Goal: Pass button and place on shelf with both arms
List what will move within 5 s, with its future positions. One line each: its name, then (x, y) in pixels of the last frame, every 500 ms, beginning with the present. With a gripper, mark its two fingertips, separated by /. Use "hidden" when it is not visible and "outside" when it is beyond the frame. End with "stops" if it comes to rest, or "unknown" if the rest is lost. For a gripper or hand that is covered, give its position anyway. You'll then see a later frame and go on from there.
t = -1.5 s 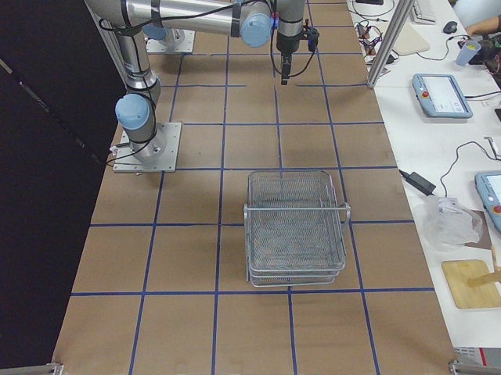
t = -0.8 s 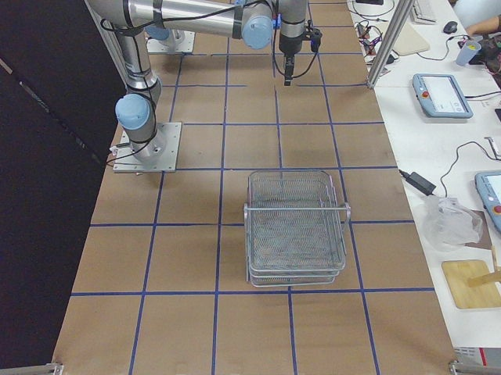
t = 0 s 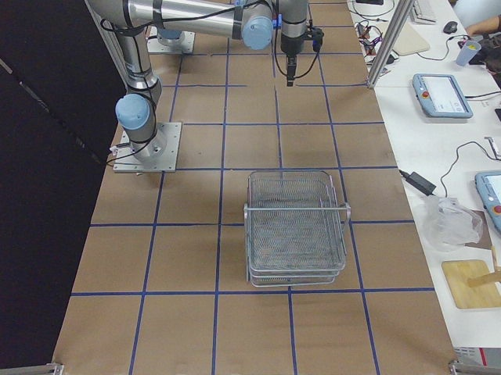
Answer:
robot's left gripper: outside/(271, 2) outside/(269, 2) outside/(270, 4) (281, 8)/(269, 12) (275, 12)/(270, 13) (274, 10)/(269, 11) (280, 20)/(274, 20) (283, 40)/(276, 40) (282, 47)/(275, 47) (281, 45)/(273, 45) (280, 44)/(272, 44)
robot's right gripper: (290, 70)/(289, 85) (290, 69)/(290, 84) (288, 68)/(286, 83) (279, 57)/(278, 74) (270, 52)/(273, 69) (269, 52)/(274, 69) (272, 55)/(276, 71) (272, 57)/(278, 74) (273, 60)/(280, 76) (270, 54)/(280, 71) (257, 37)/(277, 48)

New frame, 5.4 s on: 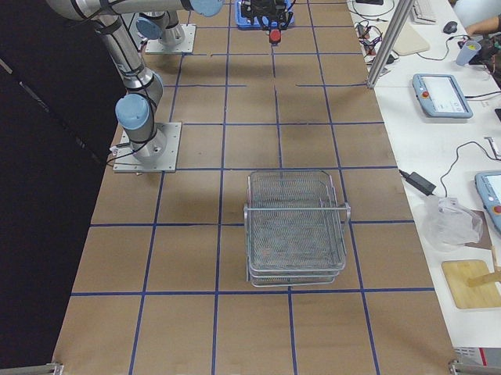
red push button: (275, 37) (273, 34) (271, 31) (269, 28) (269, 27) (269, 26) (268, 25) (268, 26) (268, 27) (278, 72) (288, 118)
robot's left gripper: (279, 42)/(271, 42) (276, 38)/(268, 38) (275, 35)/(267, 35) (274, 33)/(266, 33) (274, 32)/(266, 31) (273, 30)/(265, 30) (273, 29)/(264, 29) (273, 28)/(264, 28) (280, 19)/(257, 20) (279, 19)/(258, 20) (268, 13)/(250, 15)
robot's right gripper: (254, 23)/(278, 28) (259, 27)/(283, 29) (260, 24)/(284, 27) (259, 23)/(283, 27) (257, 22)/(281, 26) (257, 21)/(279, 25) (261, 23)/(275, 25) (262, 24)/(273, 25) (263, 25)/(273, 27) (274, 71)/(284, 74) (289, 144)/(299, 149)

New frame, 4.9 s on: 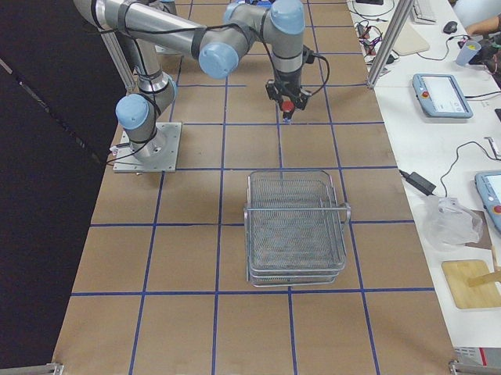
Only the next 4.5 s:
red push button: (287, 110) (289, 142) (290, 173) (291, 189) stops
robot's left gripper: (271, 16)/(252, 17) (262, 4)/(247, 8) outside/(256, 0) outside stops
robot's right gripper: (287, 128)/(297, 132) (292, 172)/(301, 177) (289, 185)/(299, 190) (286, 186)/(298, 193) (280, 161)/(300, 174) (282, 115)/(297, 129) (281, 89)/(290, 104) (286, 75)/(288, 91) (277, 72)/(274, 87) (273, 54)/(270, 71)

